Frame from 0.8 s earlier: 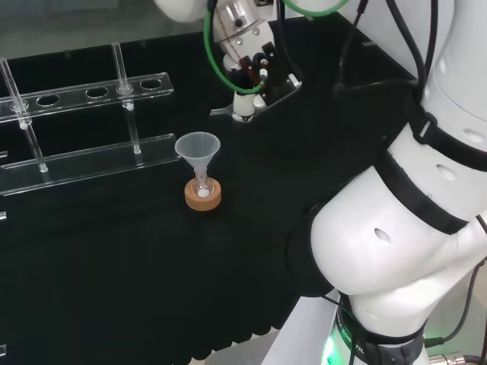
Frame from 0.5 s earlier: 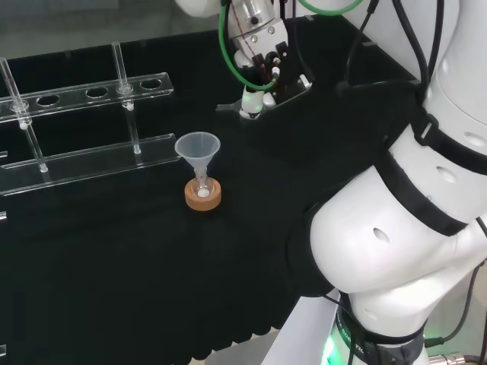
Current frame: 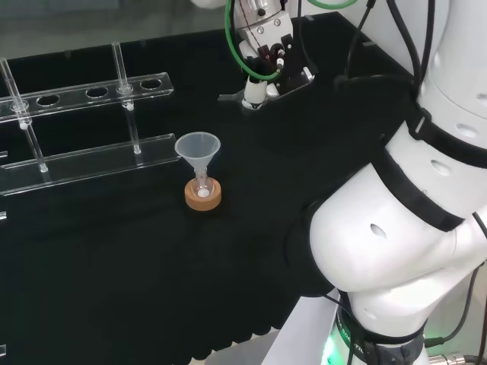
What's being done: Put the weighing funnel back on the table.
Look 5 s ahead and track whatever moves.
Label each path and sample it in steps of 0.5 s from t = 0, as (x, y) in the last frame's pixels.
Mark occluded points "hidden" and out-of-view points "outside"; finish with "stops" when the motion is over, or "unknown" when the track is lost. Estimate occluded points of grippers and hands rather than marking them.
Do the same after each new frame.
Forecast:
small clear weighing funnel: (246, 102) (242, 103) (237, 103) (232, 109) (227, 117) (223, 124) (219, 130) (217, 134) stops
robot's hand: (258, 100) (257, 95) (250, 101) (243, 111) (237, 115) (231, 123) (228, 129) (228, 134) stops

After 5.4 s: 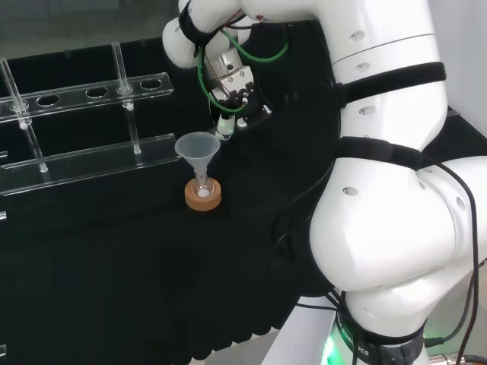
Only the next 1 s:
robot's hand: (225, 134) (213, 125) (214, 120)

